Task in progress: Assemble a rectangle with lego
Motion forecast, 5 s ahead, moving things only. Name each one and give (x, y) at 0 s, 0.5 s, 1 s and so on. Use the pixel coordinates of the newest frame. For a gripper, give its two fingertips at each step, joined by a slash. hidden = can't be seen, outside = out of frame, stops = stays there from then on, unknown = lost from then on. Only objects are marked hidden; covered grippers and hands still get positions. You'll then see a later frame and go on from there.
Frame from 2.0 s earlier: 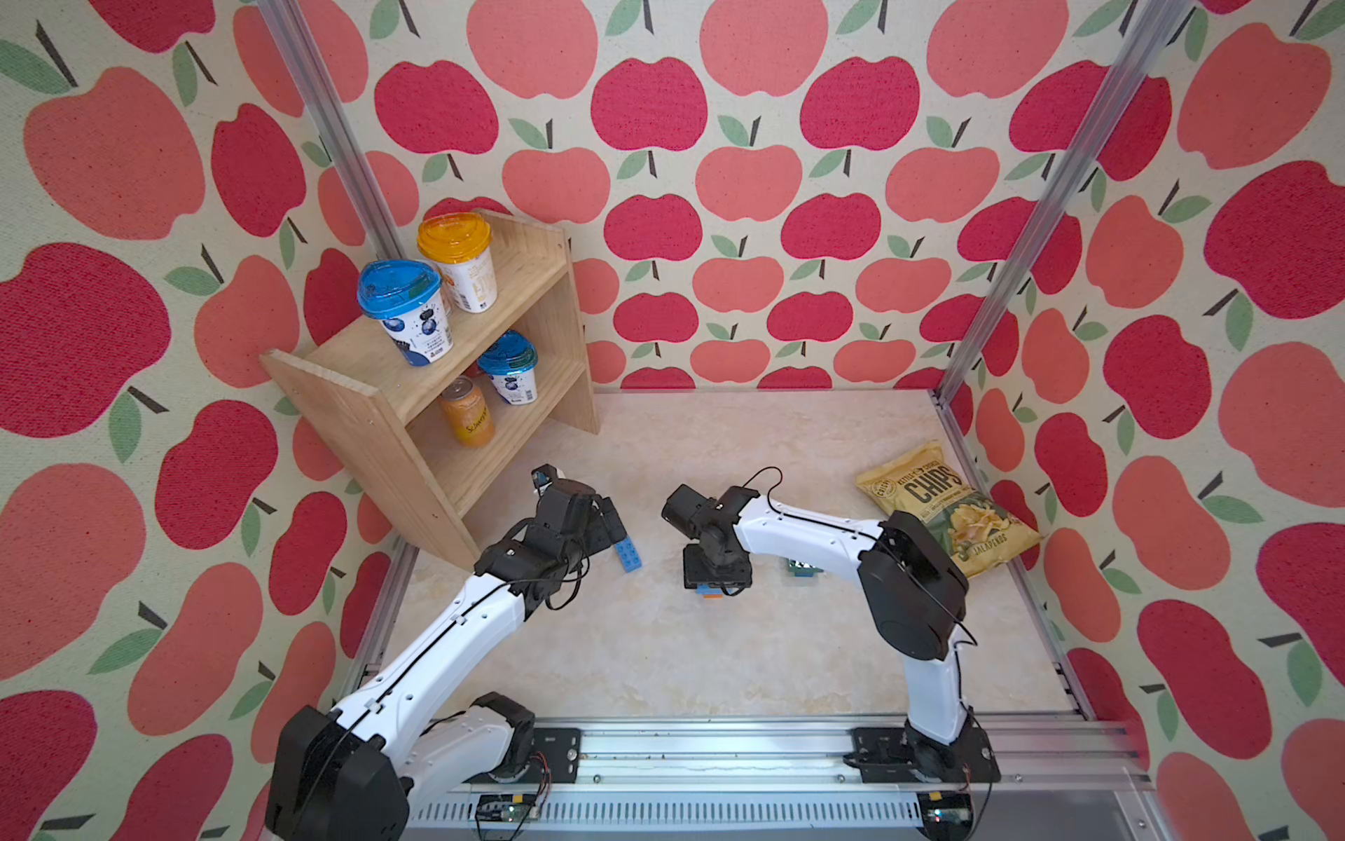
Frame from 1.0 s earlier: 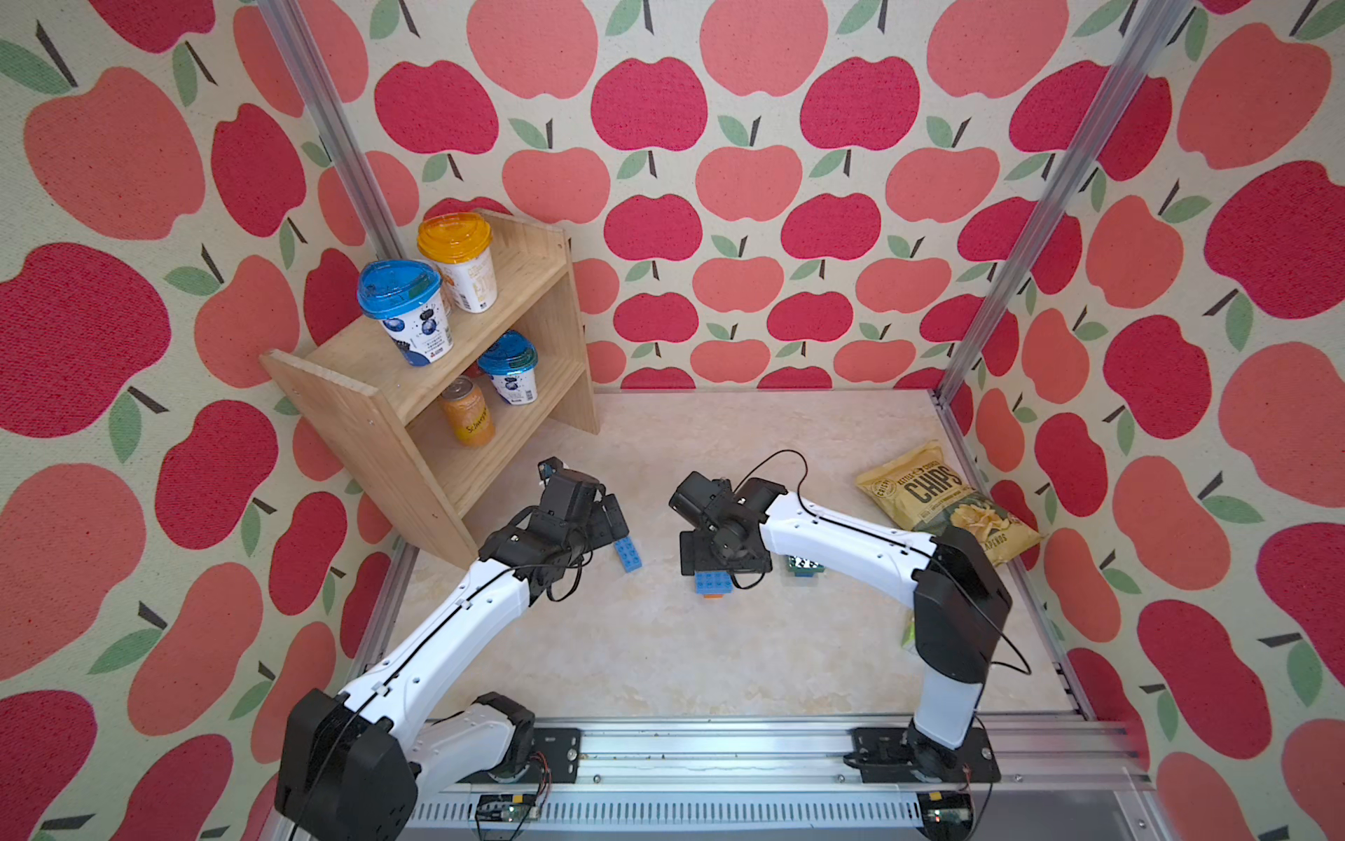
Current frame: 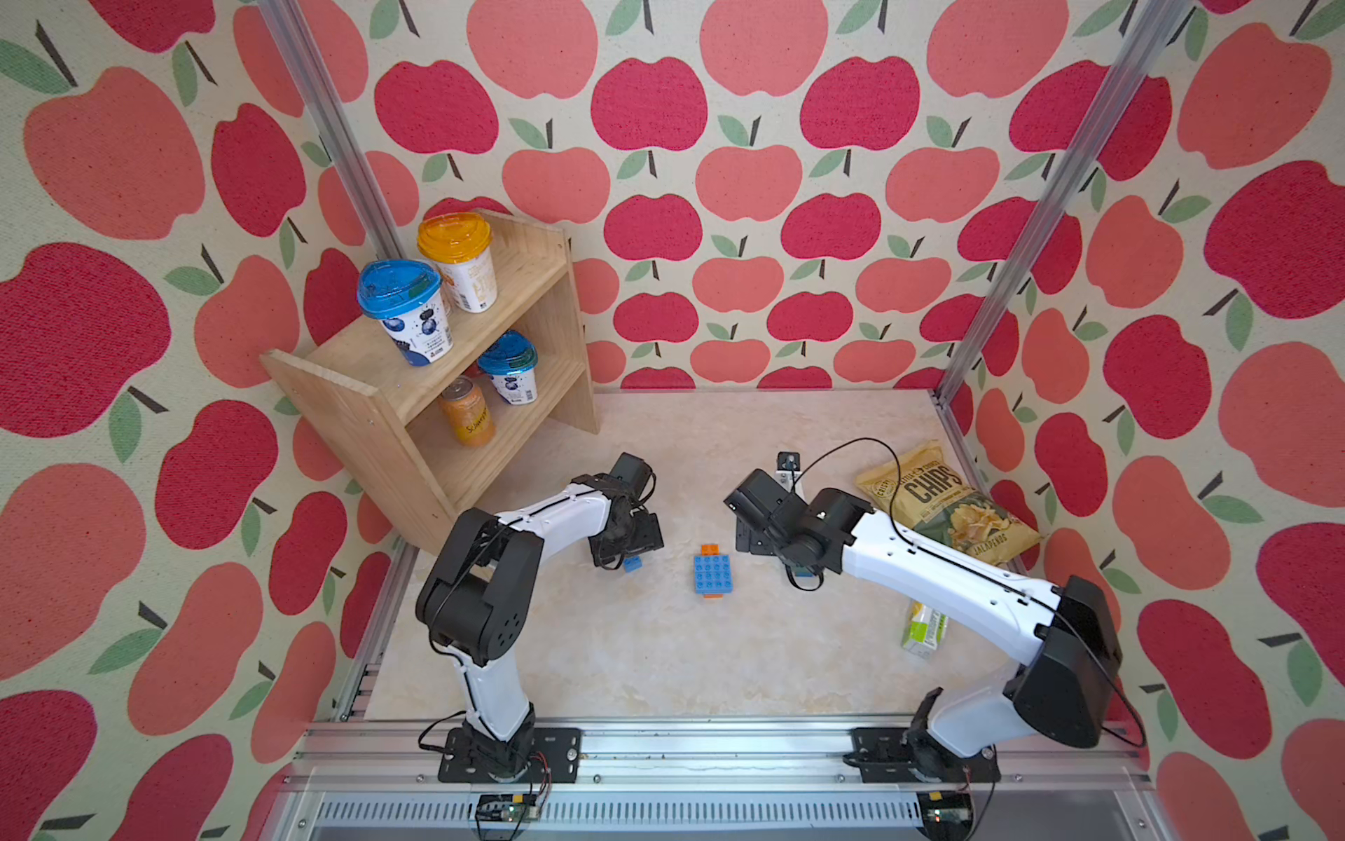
small blue lego brick: (626, 553) (647, 551) (647, 551) (647, 551) (647, 551) (649, 550) (661, 545) (688, 539) (710, 535) stops
robot's left gripper: (616, 557)/(656, 545) (648, 534)/(686, 529) (595, 507)/(644, 490) (529, 551)/(576, 517) (520, 556)/(566, 520) (517, 556)/(563, 519) (530, 549)/(577, 517) (615, 553)/(663, 561) (660, 584)/(701, 617) (662, 580)/(703, 610) (664, 573)/(705, 602)
robot's right gripper: (750, 525)/(808, 528) (753, 523)/(810, 527) (694, 505)/(748, 500) (624, 551)/(670, 529) (629, 554)/(669, 535) (631, 555)/(662, 540) (647, 535)/(678, 526) (688, 515)/(721, 512) (693, 535)/(726, 533) stops

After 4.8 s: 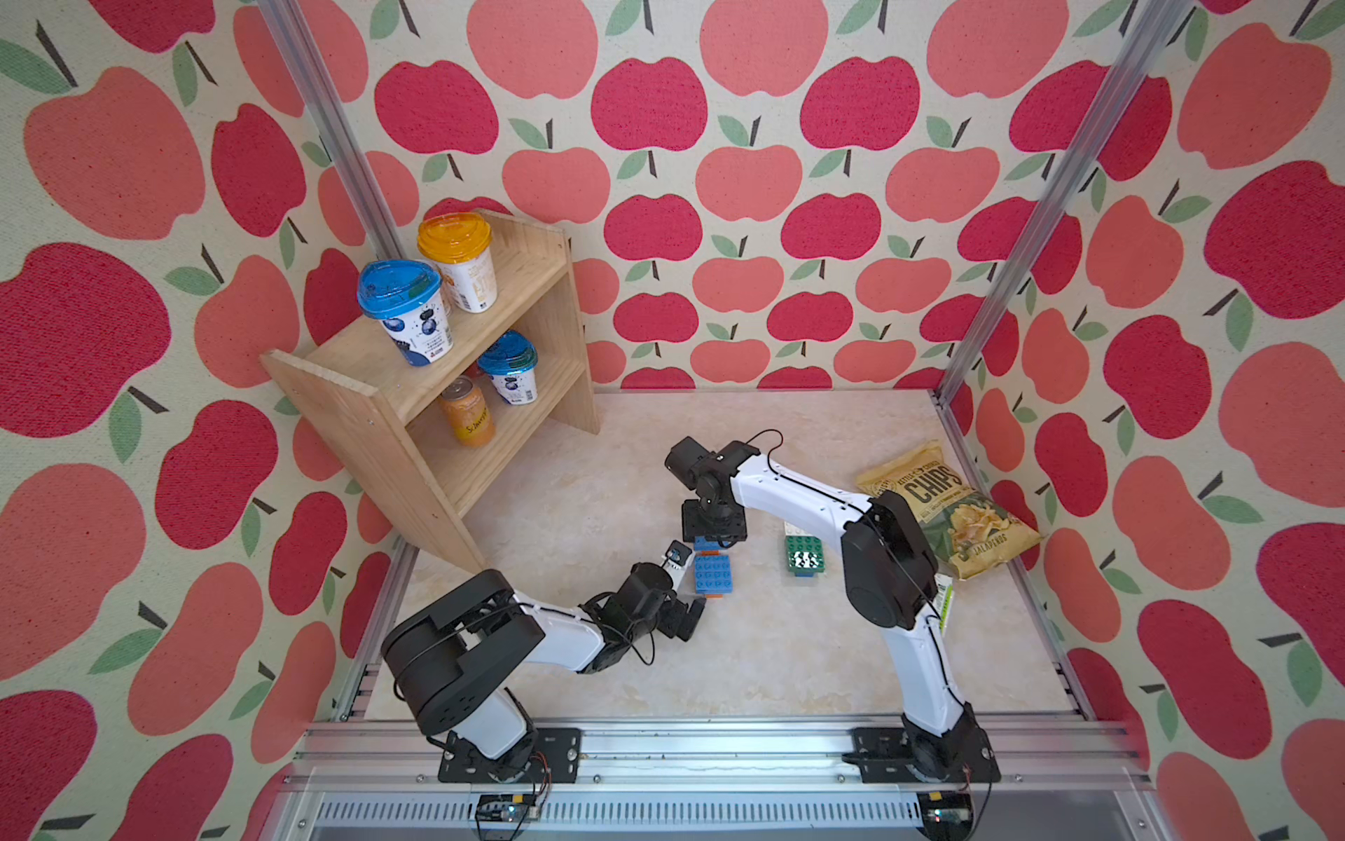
robot's left gripper: (663, 574)/(704, 602) (663, 573)/(704, 601) (663, 573)/(704, 601) (661, 572)/(703, 600) (660, 573)/(702, 599) (660, 573)/(702, 600) (659, 573)/(702, 600) (658, 573)/(701, 599) (656, 573)/(699, 599) (651, 572)/(696, 597) (621, 536)/(674, 552)

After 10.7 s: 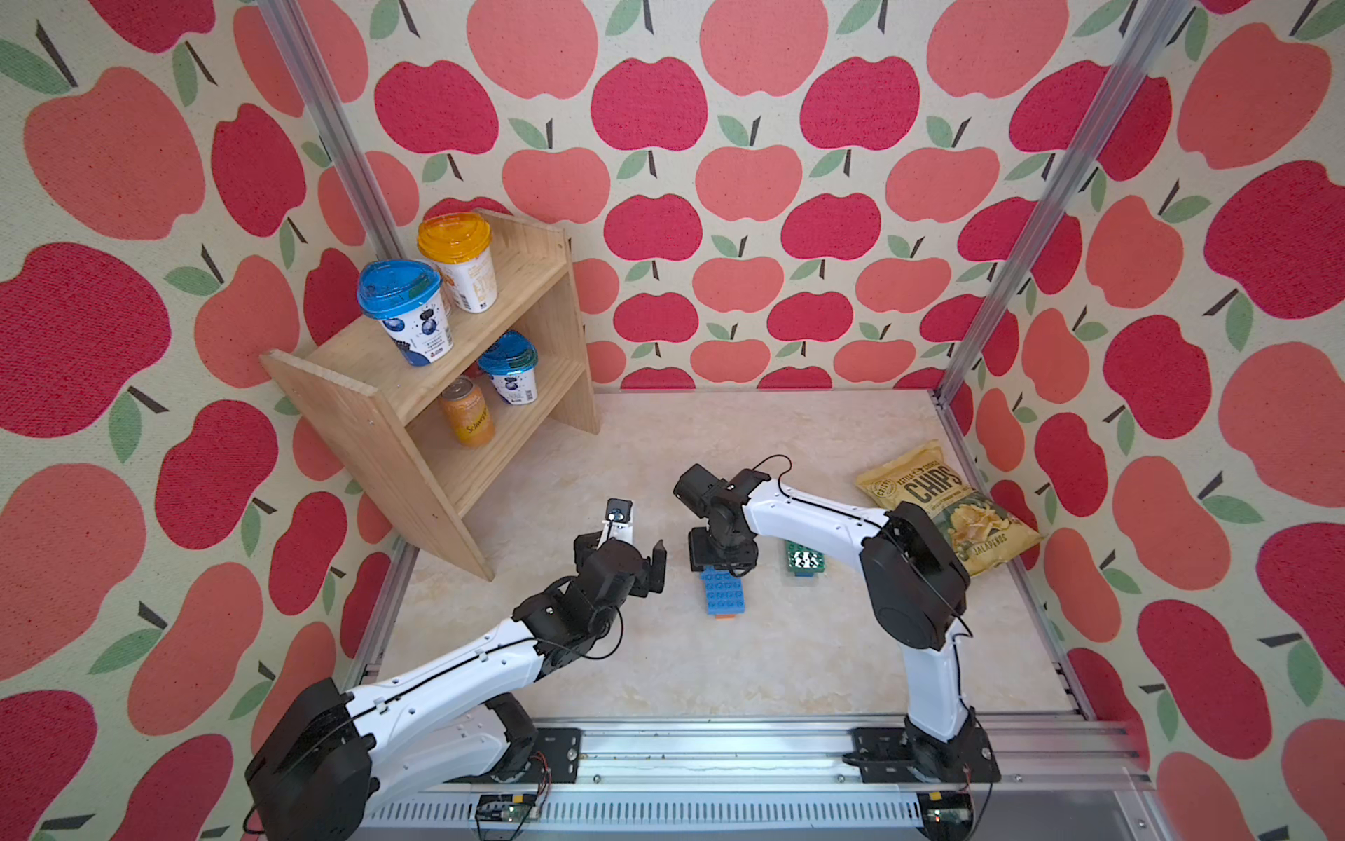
robot's right gripper: (700, 575)/(733, 574) (700, 569)/(733, 568) (702, 569)/(735, 568) (703, 569)/(736, 568) (703, 569)/(737, 568) (703, 569)/(736, 569) (704, 570)/(737, 570) (706, 575)/(739, 575) (705, 575)/(739, 575) (702, 572)/(744, 571) (697, 549)/(750, 547)

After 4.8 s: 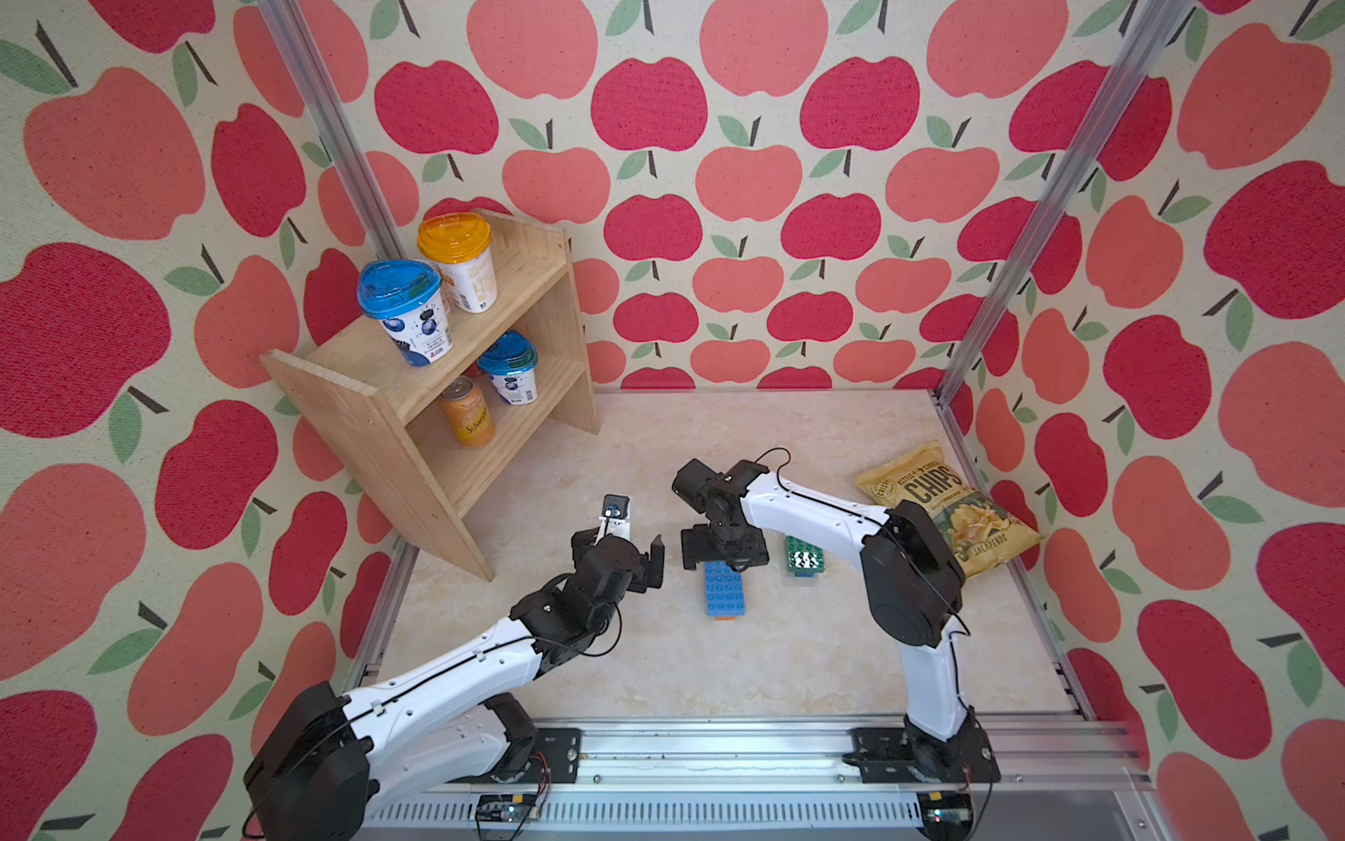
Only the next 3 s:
robot's left gripper: (604, 530)/(658, 538) (561, 518)/(616, 516) (507, 510)/(562, 503) (517, 511)/(567, 510) (526, 500)/(574, 503) stops
robot's right gripper: (694, 566)/(745, 564) (771, 521)/(826, 528) (882, 527)/(937, 549) (893, 510)/(947, 528) (876, 500)/(928, 512) (856, 505)/(905, 508) (856, 503)/(905, 506)

